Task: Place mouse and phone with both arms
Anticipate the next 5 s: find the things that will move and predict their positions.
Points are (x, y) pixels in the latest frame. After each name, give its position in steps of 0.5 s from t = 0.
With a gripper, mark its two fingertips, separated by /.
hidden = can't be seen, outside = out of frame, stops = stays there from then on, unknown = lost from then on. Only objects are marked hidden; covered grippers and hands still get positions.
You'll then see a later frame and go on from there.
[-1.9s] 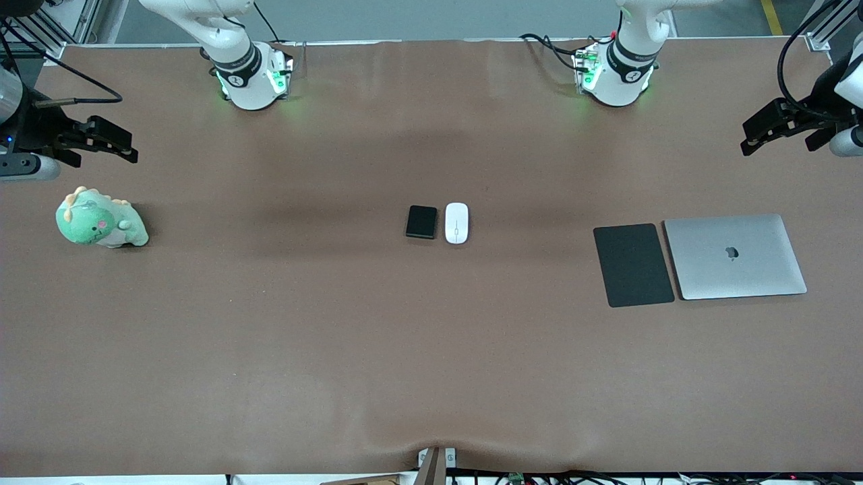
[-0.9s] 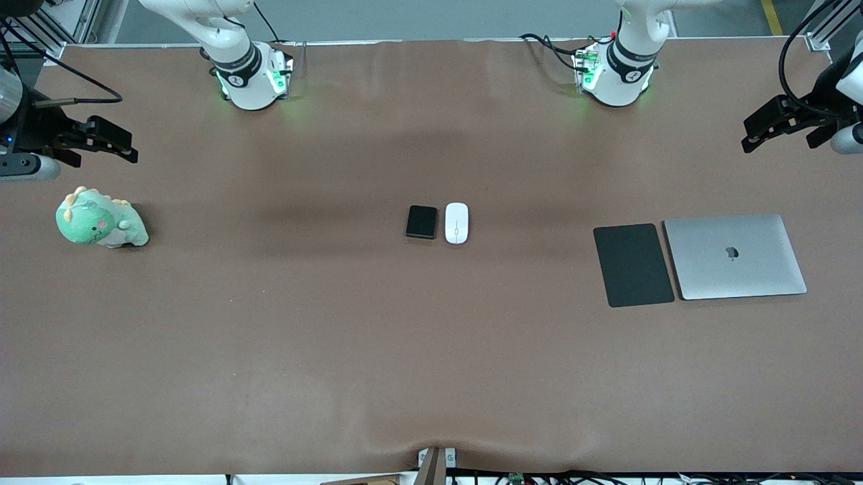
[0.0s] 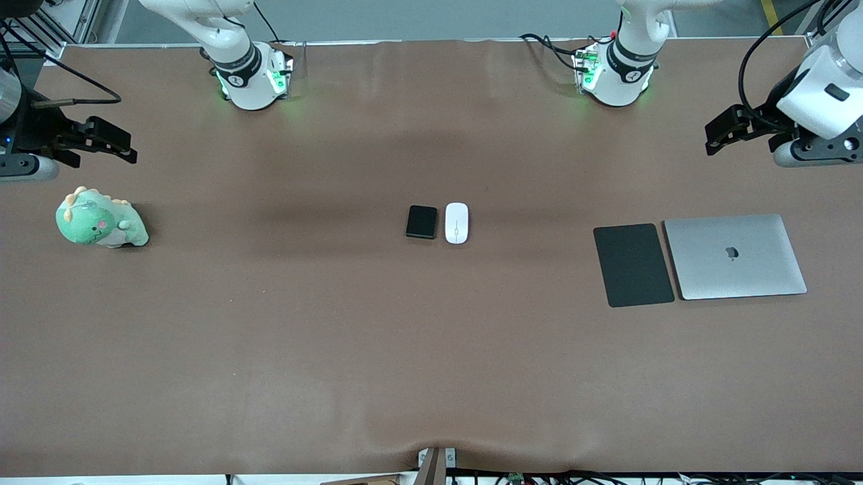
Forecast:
robot's left gripper: (709, 151)/(767, 148) (655, 168)/(709, 165) (569, 199)/(616, 195) (501, 225)/(541, 218) (466, 232)/(503, 227) (450, 239)/(486, 239) (444, 233)/(479, 234) (441, 235)/(476, 234) (439, 233)/(473, 232) (442, 229)/(475, 228) (440, 226)/(473, 224)
robot's right gripper: (82, 163)/(134, 158) (84, 165)/(136, 160) (87, 167)/(138, 163) (102, 180)/(152, 175) (154, 201)/(201, 195) (189, 199)/(238, 195) (234, 211)/(281, 209) (280, 214)/(324, 210) (314, 215)/(355, 212) (338, 214)/(377, 212) (327, 217)/(365, 216)

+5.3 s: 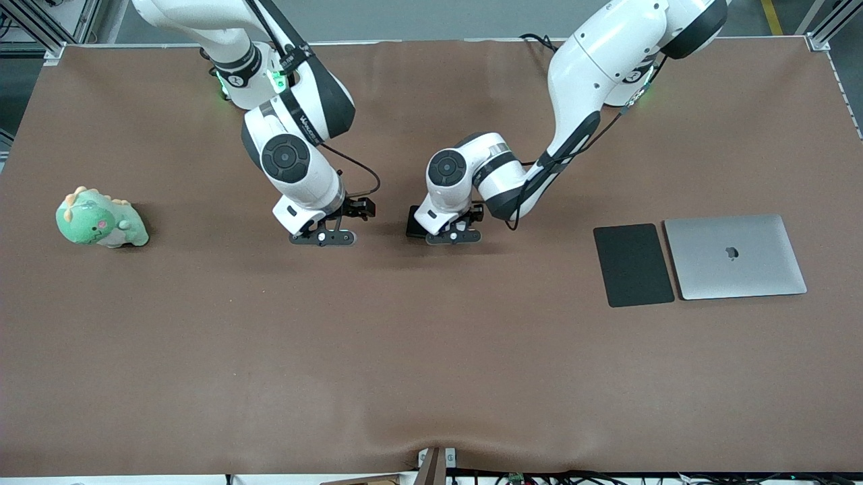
white computer mouse: hidden hidden hidden hidden hidden (630, 259) (636, 261) (642, 264) (647, 268) (643, 273) (639, 275)
small black folded phone: (422, 222) (422, 222) (422, 222) (422, 222) hidden hidden hidden hidden hidden hidden (330, 229)
robot's left gripper: (440, 224)/(468, 222) (444, 224)/(466, 222) (459, 234)/(482, 231) (511, 245)/(537, 240) (560, 259)/(587, 255) (615, 262)/(643, 261) (632, 256)/(659, 255) (636, 262)/(661, 263) (636, 268)/(660, 269) (633, 275)/(656, 276) (625, 276)/(648, 277)
robot's right gripper: (326, 216)/(364, 216) (327, 216)/(365, 216) (346, 216)/(383, 218) (369, 215)/(406, 216) (392, 223)/(427, 226) (398, 230)/(432, 232) (401, 232)/(435, 236) (403, 233)/(436, 237) (405, 233)/(434, 237) (393, 235)/(421, 242) (311, 237)/(343, 248)

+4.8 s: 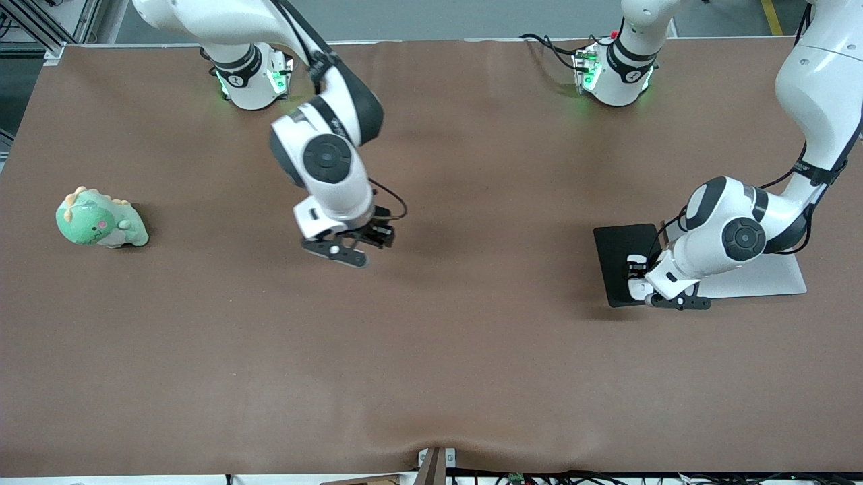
small black folded phone: (374, 226) (271, 233) (191, 245) (177, 256) (169, 261) (171, 257) (159, 253) (167, 255) stops
robot's left gripper: (628, 277)/(650, 278) (630, 274)/(653, 276) (628, 271)/(650, 273) (628, 271)/(651, 273) (629, 271)/(652, 272) (625, 271)/(659, 273) (646, 277)/(686, 278) (676, 273)/(723, 272) (687, 264)/(737, 262) (703, 261)/(756, 257) (699, 255)/(755, 252)
robot's right gripper: (351, 235)/(381, 244) (250, 247)/(283, 257) (173, 261)/(205, 265) (158, 272)/(188, 274) (151, 276)/(179, 276) (154, 271)/(181, 272) (142, 267)/(170, 268) (149, 267)/(176, 268) (137, 268)/(171, 268) (116, 266)/(157, 263) (106, 215)/(152, 210)

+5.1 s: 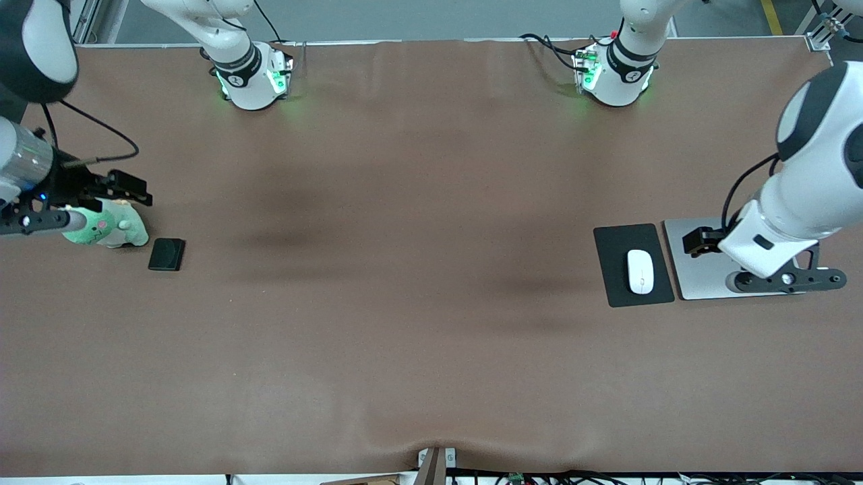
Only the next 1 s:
robot's left gripper: (696, 252)/(752, 249) (712, 217)/(770, 211) (738, 182)/(799, 176)
robot's right gripper: (103, 207)/(149, 201) (80, 167)/(132, 163) (82, 160)/(137, 156)

